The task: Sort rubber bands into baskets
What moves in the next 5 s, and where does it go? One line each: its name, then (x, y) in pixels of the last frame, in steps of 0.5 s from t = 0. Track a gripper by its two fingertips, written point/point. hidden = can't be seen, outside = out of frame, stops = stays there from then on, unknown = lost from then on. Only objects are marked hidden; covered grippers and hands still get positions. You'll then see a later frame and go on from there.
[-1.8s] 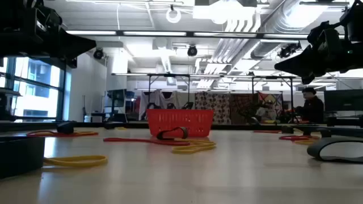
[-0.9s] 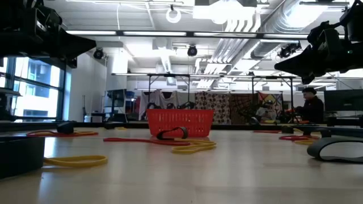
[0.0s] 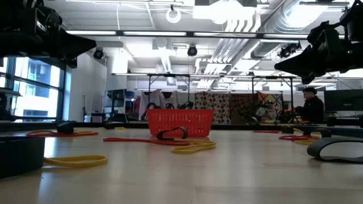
robot's left gripper: (97, 45)/(97, 45) (97, 45)/(97, 45) (97, 45)/(97, 45) (97, 45)/(97, 45) (97, 41)/(97, 41) (98, 53)/(98, 53) (108, 59)/(108, 59) (116, 56)/(116, 56) (114, 61)/(114, 61) (100, 87)/(100, 87) (88, 94)/(87, 93)

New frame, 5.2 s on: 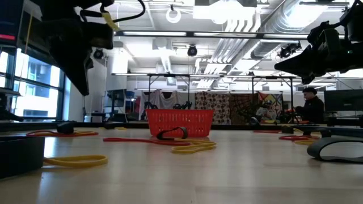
red rubber band: (62, 134) (62, 134) (62, 134) (62, 134) (62, 134) (62, 134) (69, 128) (73, 121) (69, 132) (68, 135) (68, 135)
robot's left gripper: (87, 95)/(86, 94) (74, 112)/(74, 112) (82, 119)/(82, 118) (74, 138)/(74, 139) (76, 138)/(76, 139) (75, 138)/(75, 138) (90, 119)/(90, 119) (101, 102)/(101, 102) (100, 103)/(98, 103) (92, 118)/(89, 119) (84, 133)/(81, 134)

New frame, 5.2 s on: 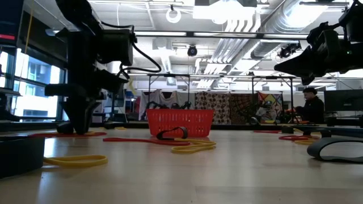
yellow rubber band: (67, 133) (69, 132) (77, 127) (94, 114) (106, 105) (108, 104) (118, 100) (148, 81) (181, 57) (223, 52) (236, 51)
wide black rubber band: (66, 128) (66, 128) (67, 128) (74, 127) (77, 128) stops
robot's left gripper: (85, 134)/(82, 135) (82, 135)/(82, 135) (98, 123)/(98, 123) (112, 92)/(112, 92) (117, 79)/(117, 79) (118, 78)/(118, 78) (127, 74)/(127, 74) (150, 54)/(150, 54) (184, 26)/(184, 26) (225, 16)/(225, 16) (241, 9)/(241, 9)
robot's right gripper: (275, 68)/(275, 68) (275, 68)/(275, 68) (275, 68)/(275, 68) (275, 68)/(275, 68) (275, 53)/(275, 53) (276, 46)/(276, 46) (276, 47)/(276, 47) (277, 47)/(277, 47) (276, 47)/(274, 51) (278, 45)/(274, 50) (281, 42)/(273, 52)

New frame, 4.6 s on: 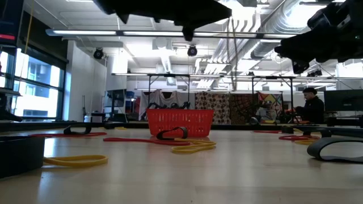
yellow rubber band: (232, 52) (237, 51) (241, 51) (242, 51) (247, 51) (276, 46) (304, 41) (341, 38) hidden hidden hidden
robot's left gripper: (232, 12)/(232, 12) (241, 9)/(241, 9) (243, 13)/(243, 13) (243, 13)/(243, 13) (242, 14)/(242, 14) (239, 23)/(242, 16) (240, 19)/(245, 6) (234, 22)/(237, 8) (236, 13)/outside (238, 3)/outside (238, 2)/outside
robot's right gripper: (280, 43)/(276, 49) (280, 39)/(271, 50) (270, 35)/(262, 48) (228, 31)/(229, 42) (228, 35)/(229, 37) (232, 32)/(232, 32) (253, 24)/(253, 24) (312, 15)/(312, 15) outside outside outside

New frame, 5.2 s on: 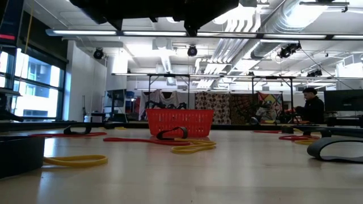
robot's left gripper: (238, 2)/outside (237, 11)/outside (218, 16)/(219, 2) (212, 7)/(212, 4) (197, 26)/(197, 25) (187, 26)/(187, 26) (191, 26)/(191, 26) (194, 31)/(194, 31) (193, 37)/(193, 37) stops
robot's right gripper: outside outside outside outside (286, 55)/(286, 55) (250, 107)/(250, 107) (249, 103)/(249, 103) (268, 109)/(268, 109) (282, 116)/(288, 115) stops

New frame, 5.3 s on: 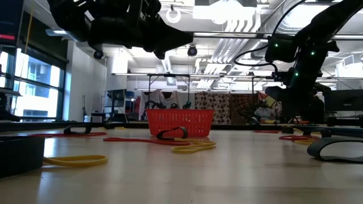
wide black rubber band: (288, 130) (288, 130) (287, 130) (284, 122) (267, 101) (239, 66) (229, 59) (228, 55) (227, 51) stops
robot's left gripper: (193, 39)/(193, 39) (191, 48)/(191, 48) (190, 50)/(190, 50) (192, 44)/(192, 44) (193, 38)/(193, 38) (192, 52)/(192, 52) (198, 48)/(199, 42) (204, 40)/(206, 33) (217, 47)/(220, 40) (219, 42)/(220, 38) (219, 41)/(219, 40)
robot's right gripper: (284, 117)/(291, 116) (287, 121)/(294, 119) (286, 132)/(292, 131) (284, 125)/(284, 125) (267, 102)/(268, 102) (241, 68)/(241, 68) (230, 62)/(230, 62) (227, 51)/(227, 51) stops

